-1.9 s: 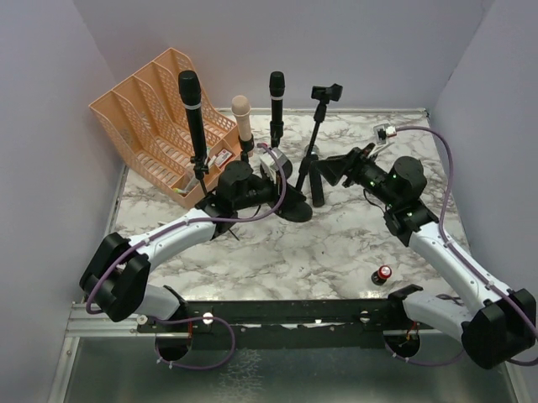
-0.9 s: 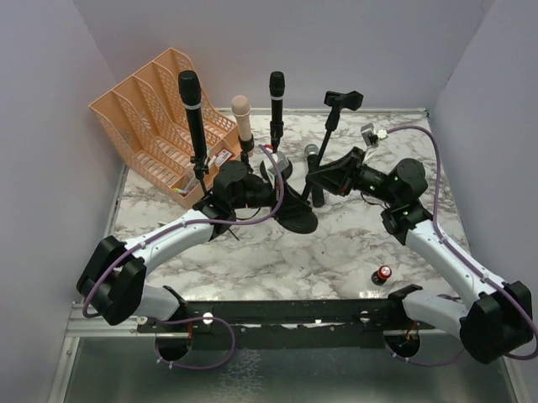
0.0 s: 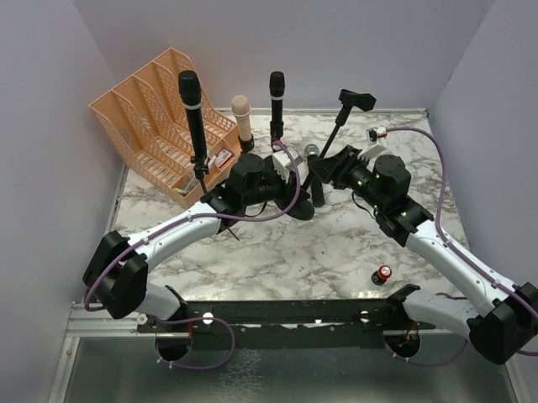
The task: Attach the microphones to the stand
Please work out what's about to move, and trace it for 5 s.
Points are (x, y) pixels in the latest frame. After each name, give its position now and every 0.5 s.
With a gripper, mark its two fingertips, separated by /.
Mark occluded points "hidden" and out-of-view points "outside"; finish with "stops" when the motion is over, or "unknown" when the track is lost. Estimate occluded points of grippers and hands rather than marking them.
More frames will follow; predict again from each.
black round-base microphone stand with spring clip: (322, 160) (319, 166) (315, 175) (306, 190) (296, 205) (294, 212) (295, 216) stops
robot's left gripper: (307, 192)/(309, 194) (305, 200)/(306, 202) (304, 203)/(306, 207) (290, 189)/(305, 211) (273, 180)/(294, 204) (267, 175)/(289, 198) (269, 171)/(292, 195) (284, 165)/(303, 194) (295, 167)/(306, 195) (300, 182)/(302, 189) (300, 182)/(302, 188)
robot's right gripper: (310, 161)/(319, 163) (319, 149)/(330, 151) (316, 143)/(317, 143) (301, 166)/(303, 165) (286, 182)/(287, 181) (285, 189)/(287, 187) (288, 200)/(297, 188) (305, 209)/(315, 197) (309, 212)/(320, 202) (310, 210)/(321, 201) (321, 195)/(335, 193)

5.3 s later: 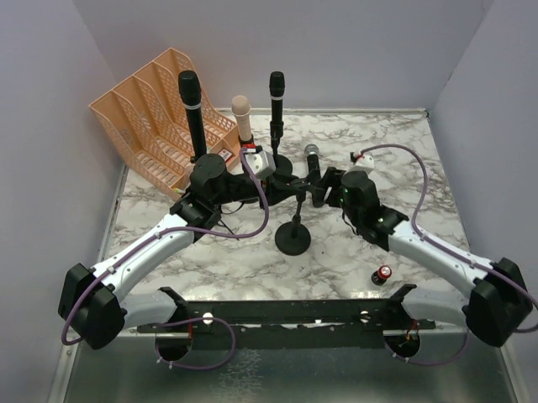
black microphone with silver mesh head: (315, 175) (315, 175) (315, 175) (314, 173) (322, 162) (331, 151) (327, 160) (323, 165) (319, 167) stops
robot's left gripper: (300, 182)/(302, 188) (300, 182)/(302, 188) (300, 182)/(302, 188) (300, 182)/(302, 188) (300, 182)/(302, 187) (300, 181)/(301, 186) (300, 180)/(302, 185) (300, 179)/(302, 185) (302, 181)/(304, 186) (302, 178)/(305, 188) (292, 171)/(304, 200)
robot's right gripper: (316, 183)/(336, 186) (307, 164)/(327, 168) (299, 166)/(319, 167) (304, 165)/(319, 165) (316, 159)/(324, 159) (325, 137)/(334, 135) (322, 151)/(328, 144) (314, 158)/(318, 149) (310, 164)/(313, 154) (310, 164)/(313, 154) (311, 171)/(317, 151)

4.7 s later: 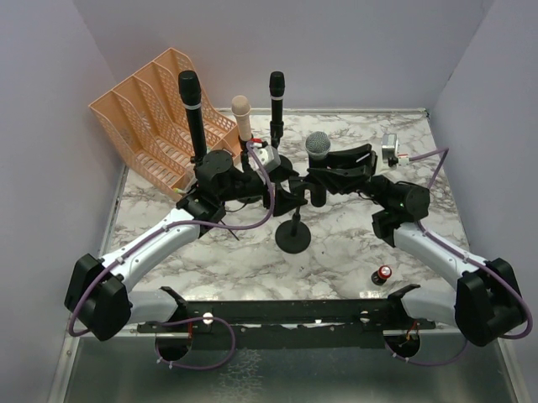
black round-base microphone stand with spring clip: (296, 217) (296, 217) (296, 217) (296, 217) (296, 217) (295, 216) (294, 209) (302, 184) (308, 149) (309, 128) (307, 128)
black microphone with silver mesh head: (318, 168) (316, 168) (316, 168) (316, 168) (316, 168) (316, 163) (317, 142) (320, 126) (326, 99) (325, 83) (324, 82)
robot's left gripper: (299, 175)/(307, 199) (285, 168)/(300, 197) (264, 179)/(283, 203) (261, 179)/(281, 203) (263, 179)/(282, 203) (262, 179)/(282, 203) (262, 177)/(282, 202) (263, 176)/(282, 201) (268, 179)/(286, 204) (271, 184)/(288, 206) (271, 188)/(288, 209)
robot's right gripper: (310, 165)/(313, 154) (315, 173)/(323, 152) (323, 196)/(336, 180) (309, 221)/(317, 213) (291, 217)/(299, 209) (287, 207)/(291, 204) (289, 199)/(290, 198) (299, 167)/(301, 166) (312, 128)/(314, 128) (307, 116)/(309, 116) (300, 119)/(313, 115)

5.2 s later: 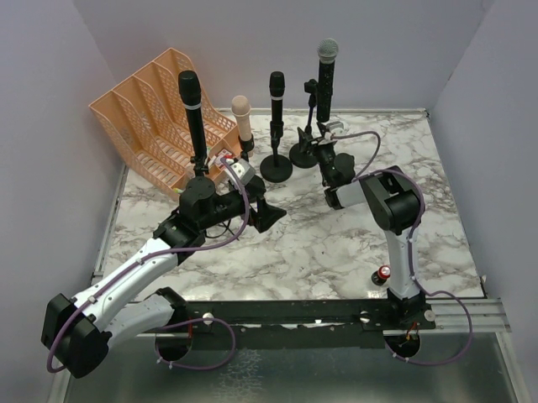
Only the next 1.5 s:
robot's left gripper: (267, 191)/(286, 211) (260, 196)/(282, 209) (236, 187)/(262, 201) (185, 192)/(217, 199)
robot's right gripper: (298, 127)/(316, 122) (315, 149)/(336, 145) (341, 163)/(365, 167) (389, 178)/(416, 194)

